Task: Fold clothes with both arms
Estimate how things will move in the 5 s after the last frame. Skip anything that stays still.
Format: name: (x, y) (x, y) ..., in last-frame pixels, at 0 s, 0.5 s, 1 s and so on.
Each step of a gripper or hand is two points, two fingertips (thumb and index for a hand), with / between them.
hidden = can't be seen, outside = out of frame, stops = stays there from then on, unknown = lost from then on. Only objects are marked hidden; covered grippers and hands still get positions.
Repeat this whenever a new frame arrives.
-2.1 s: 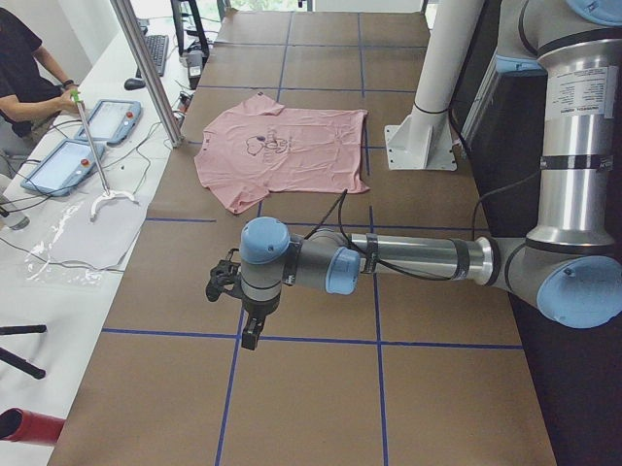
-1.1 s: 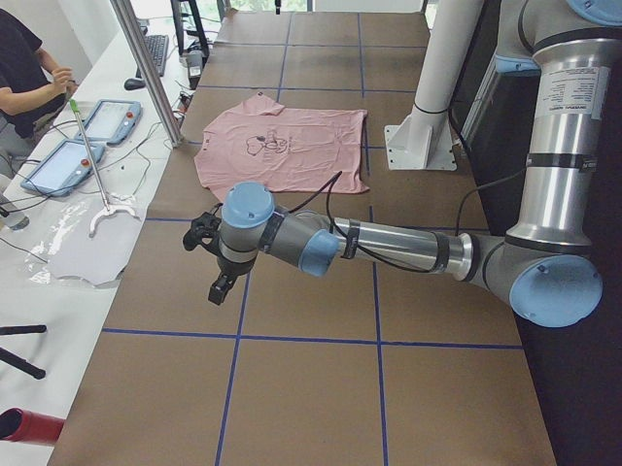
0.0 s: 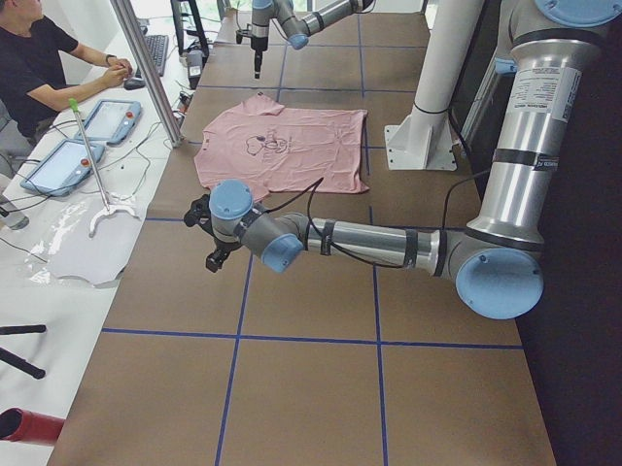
hand on the right: (124, 66)/(131, 71) (126, 67)/(133, 73) (119, 66)/(126, 72) (106, 69)/(113, 73) (77, 80)/(83, 83) (64, 84)/(71, 87) (64, 84)/(71, 87) (57, 67)/(61, 69) (47, 40)/(46, 40) (37, 13)/(30, 12) (46, 9)/(43, 9)
robot's left gripper: (219, 266)/(239, 241) (219, 264)/(239, 240) (219, 264)/(239, 239) (219, 264)/(239, 240) (219, 265)/(239, 240) (219, 264)/(239, 240) (219, 264)/(239, 240) (219, 264)/(239, 240) (219, 264)/(240, 239) (222, 244)/(238, 219) (235, 202)/(240, 180)
robot's right gripper: (258, 80)/(259, 72) (259, 94)/(260, 84) (260, 97)/(261, 87) (262, 100)/(262, 89) (261, 100)/(261, 92) (259, 96)/(259, 95) (253, 94)/(253, 94) (251, 111)/(251, 111) (250, 119)/(249, 116) (254, 118)/(254, 108) (267, 88)/(270, 77)

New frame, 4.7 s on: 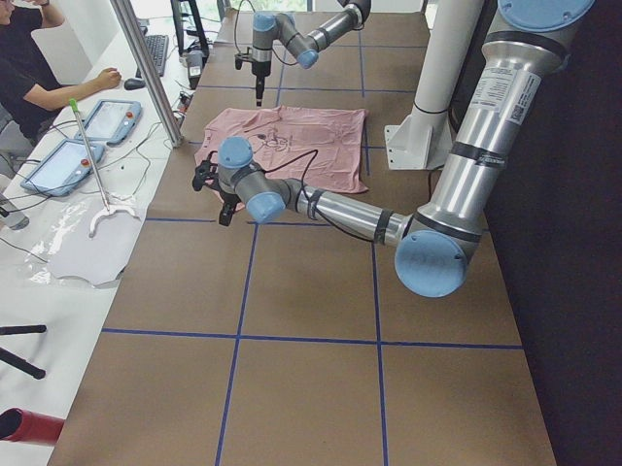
hand on the left: (115, 70)/(121, 77) (115, 70)/(121, 77) (115, 70)/(121, 76) (112, 66)/(120, 72) (110, 63)/(118, 68) (108, 59)/(117, 64) (113, 63)/(121, 69) (117, 66)/(126, 73) (118, 69)/(126, 74) stops
hand on the right: (33, 3)/(24, 1) (55, 12)/(55, 14) (76, 22)/(84, 27) (90, 39)/(98, 44) (105, 55)/(113, 61) (119, 72)/(127, 77) (118, 69)/(126, 75) (117, 67)/(125, 73) (121, 65)/(128, 71) stops
robot's left gripper: (227, 223)/(237, 199) (235, 201)/(238, 180) (232, 213)/(235, 194) (231, 215)/(234, 201) (231, 206)/(232, 205) (236, 169)/(236, 168) (232, 148)/(232, 148) (233, 145)/(233, 135) (255, 152)/(255, 132) (287, 162)/(288, 140) (296, 167)/(296, 145)
robot's right gripper: (259, 107)/(260, 98) (270, 82)/(273, 72) (270, 81)/(273, 70) (270, 81)/(273, 71) (271, 82)/(274, 72) (273, 84)/(275, 73) (274, 87)/(277, 77) (275, 88)/(277, 78) (285, 88)/(287, 79) (316, 94)/(319, 88) (349, 108)/(351, 98)

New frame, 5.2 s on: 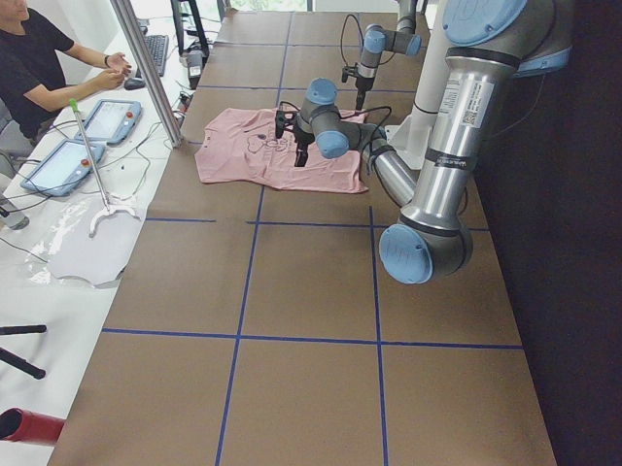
robot's left gripper: (296, 166)/(297, 144) (296, 163)/(296, 141) (295, 163)/(296, 141) (296, 162)/(296, 140) (299, 163)/(300, 142) (325, 173)/(319, 153) (354, 182)/(345, 166) (358, 191)/(348, 176) (361, 196)/(351, 183) (361, 195)/(352, 182) (357, 189)/(354, 185)

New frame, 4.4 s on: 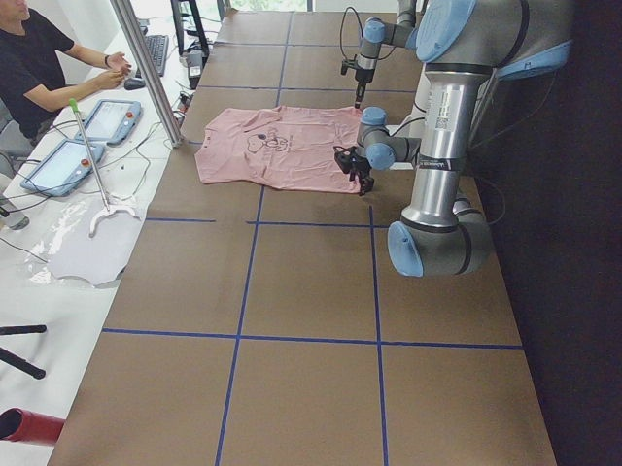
pink printed T-shirt: (281, 149) (281, 149) (281, 149) (281, 149) (281, 149) (281, 149) (281, 149) (282, 147) (287, 145) (308, 145) (304, 147)
robot's left gripper: (361, 195)/(352, 182) (358, 191)/(353, 184) (356, 187)/(356, 187) (359, 193)/(354, 184) (363, 195)/(353, 179) (362, 196)/(353, 182) (359, 192)/(356, 188) (358, 184)/(358, 184) (366, 168)/(366, 168) (393, 154)/(392, 154) (381, 152)/(381, 151)
robot's right gripper: (357, 109)/(357, 109) (357, 109)/(357, 109) (357, 109)/(357, 109) (357, 109)/(357, 109) (357, 109)/(357, 109) (357, 109)/(357, 109) (357, 109)/(357, 108) (357, 108)/(357, 108) (360, 98)/(360, 98) (374, 85)/(374, 85) (362, 88)/(362, 88)

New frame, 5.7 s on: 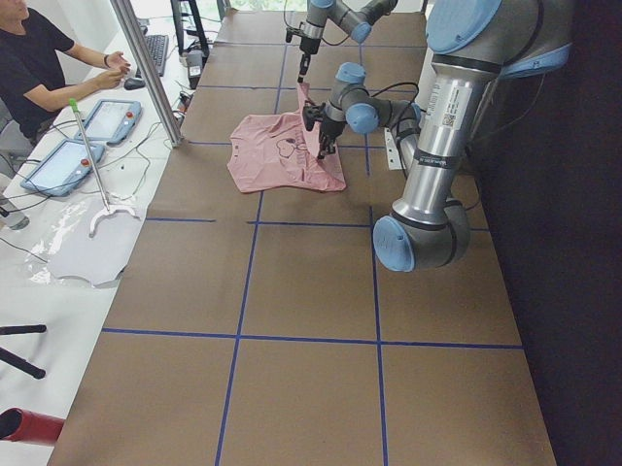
pink printed T-shirt: (285, 149) (279, 152) (272, 154) stops
robot's left gripper: (320, 159)/(320, 158) (265, 173)/(265, 173) (244, 190)/(244, 190) (241, 185)/(241, 184) (242, 183)/(241, 182) (243, 189)/(241, 175) (246, 181)/(244, 162) (256, 174)/(252, 154) stops
robot's right gripper: (300, 84)/(300, 84) (270, 93)/(270, 93) (250, 97)/(250, 97) (245, 99)/(245, 99) (248, 104)/(248, 104) (249, 107)/(251, 104) (262, 104)/(266, 96) (289, 109)/(294, 99) (297, 116)/(301, 105) (298, 118)/(302, 107) (302, 118)/(303, 114)

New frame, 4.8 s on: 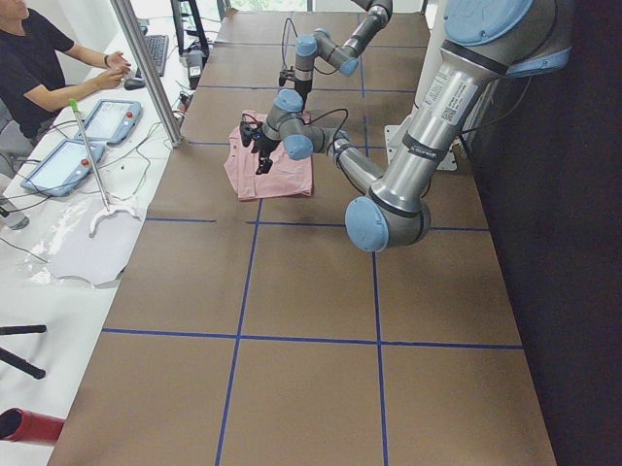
pink printed T-shirt: (271, 156) (271, 156) (278, 148) (297, 137) (318, 126) stops
robot's left gripper: (258, 174)/(254, 154) (257, 174)/(254, 154) (257, 173)/(254, 153) (258, 169)/(254, 149) (263, 164)/(260, 144) (307, 166)/(300, 147) (336, 171)/(324, 156) (336, 171)/(325, 157) (333, 172)/(324, 161) (330, 169)/(325, 163) (325, 165)/(325, 165)
robot's right gripper: (300, 119)/(302, 111) (303, 117)/(303, 116) (309, 108)/(309, 108) (345, 92)/(345, 91) (372, 96)/(372, 94) (357, 96)/(357, 87) (340, 89)/(342, 82) stops

